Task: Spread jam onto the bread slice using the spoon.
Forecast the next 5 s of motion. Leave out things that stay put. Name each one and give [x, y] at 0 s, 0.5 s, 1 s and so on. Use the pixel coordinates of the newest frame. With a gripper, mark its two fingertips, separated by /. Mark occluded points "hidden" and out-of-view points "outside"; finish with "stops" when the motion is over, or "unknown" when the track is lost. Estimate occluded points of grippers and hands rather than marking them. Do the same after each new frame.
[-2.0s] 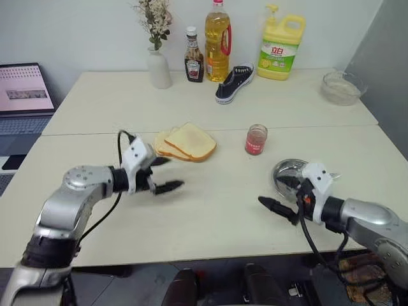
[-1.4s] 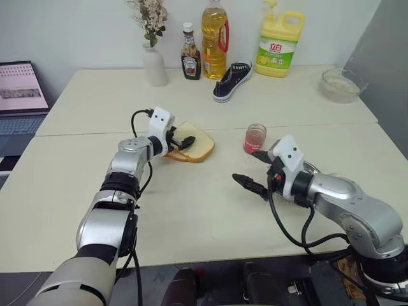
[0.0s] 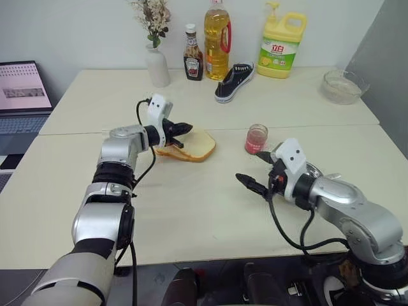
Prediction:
white bread slice: [189, 141] [189, 141] [189, 141] [190, 141] [196, 143] [228, 156] [224, 194] [197, 148] [182, 143] stops
white bread slice: [181, 143] [181, 143] [181, 143] [182, 143] [189, 143] [221, 145] [221, 184] [191, 142] [178, 142] stops
left gripper: [193, 126]/[190, 126] [187, 123]/[179, 120] [182, 139]/[165, 133] [180, 142]/[167, 138] [182, 138]/[179, 138] [213, 136]/[210, 135] [213, 176]/[210, 173] [184, 136]/[182, 135] [166, 136]/[161, 133] [164, 136]/[147, 130] [172, 148]/[160, 146]
right gripper: [235, 175]/[255, 153] [245, 178]/[265, 155] [236, 174]/[257, 153] [231, 171]/[253, 150] [236, 173]/[257, 152] [258, 182]/[277, 160] [257, 191]/[277, 168] [255, 189]/[275, 167] [252, 188]/[271, 166] [251, 187]/[270, 166] [248, 187]/[268, 166]

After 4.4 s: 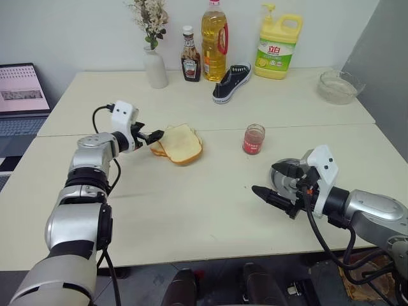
white bread slice: [182, 143] [180, 143] [182, 142] [185, 143] [196, 169] [217, 204] [221, 198] stops
left gripper: [164, 132]/[145, 124] [170, 147]/[157, 145] [181, 151]/[174, 153] [184, 154]/[181, 156] [190, 181]/[187, 182] [201, 213]/[200, 214] [206, 206]/[201, 203] [216, 203]/[206, 189] [241, 185]/[231, 155] [257, 191]/[252, 159] [261, 190]/[256, 158]
right gripper: [252, 187]/[271, 166] [249, 188]/[268, 166] [247, 187]/[267, 165] [247, 185]/[267, 164] [248, 186]/[267, 165] [248, 187]/[268, 167] [249, 189]/[269, 169] [274, 186]/[289, 174] [333, 172]/[337, 182] [338, 166]/[343, 179] [327, 163]/[336, 182]

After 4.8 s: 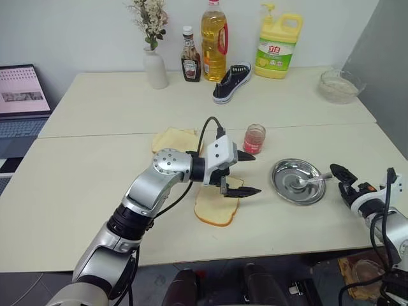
metal spoon: [314, 180] [313, 180] [313, 178] [313, 164] [304, 133] [285, 129] [266, 125] [260, 129] [261, 129] [264, 127] [266, 124]
left gripper: [261, 191]/[256, 159] [260, 190]/[255, 158] [260, 188]/[254, 156] [254, 179]/[246, 149] [240, 167]/[228, 141] [237, 161]/[223, 137] [235, 155]/[218, 133] stops
right gripper: [330, 165]/[339, 184] [323, 161]/[331, 180] [323, 163]/[328, 174] [326, 151]/[327, 156] [312, 116]/[314, 122] [288, 113]/[291, 119] [264, 110]/[267, 115] [258, 117]/[262, 121] [261, 120]/[264, 124] [267, 116]/[270, 120] [273, 111]/[275, 116]

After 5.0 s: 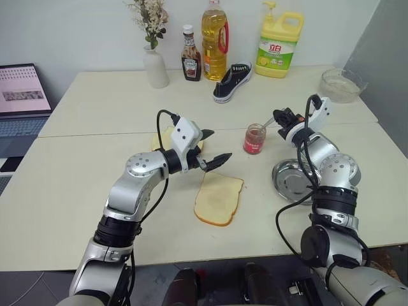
metal spoon: [266, 124] [269, 122] [271, 120] [274, 114] [272, 104] [248, 133] [228, 173] [225, 182] [229, 174] [226, 180] [226, 187]
left gripper: [232, 154]/[215, 132] [232, 154]/[215, 132] [232, 154]/[214, 132] [232, 155]/[215, 132] [222, 165]/[206, 141] [201, 198]/[191, 170] [193, 222]/[185, 191] [195, 225]/[185, 193] [195, 222]/[185, 191] [197, 221]/[187, 191] [198, 220]/[188, 190]
right gripper: [273, 111]/[275, 116] [277, 107]/[279, 113] [280, 104]/[282, 110] [286, 98]/[286, 104] [289, 88]/[289, 95] [260, 114]/[262, 120] [232, 153]/[234, 157] [226, 164]/[229, 168] [230, 157]/[233, 161] [229, 161]/[231, 165] [231, 168]/[233, 172]

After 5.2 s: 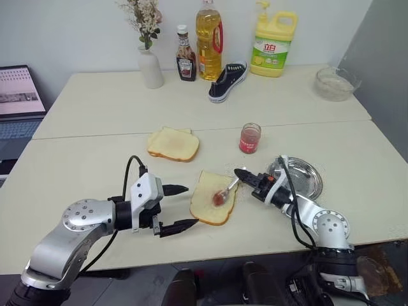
metal spoon: [229, 188] [232, 182] [226, 181] [235, 179] [223, 174] [237, 171] [259, 127] [298, 112] [322, 154] [322, 174] [314, 175]
left gripper: [199, 219]/[189, 189] [199, 218]/[189, 188] [200, 217]/[190, 187] [201, 217]/[191, 187] [202, 218]/[193, 188] [206, 212]/[196, 182] [223, 181]/[211, 151] [245, 171]/[234, 142] [258, 193]/[254, 160] [275, 197]/[272, 164] [275, 197]/[272, 164]
right gripper: [234, 170]/[237, 174] [237, 164]/[239, 168] [231, 163]/[233, 166] [240, 161]/[242, 165] [228, 155]/[230, 159] [242, 153]/[244, 157] [270, 107]/[272, 113] [314, 94]/[315, 101] [335, 140]/[337, 147] [336, 164]/[337, 170] [333, 159]/[335, 173]

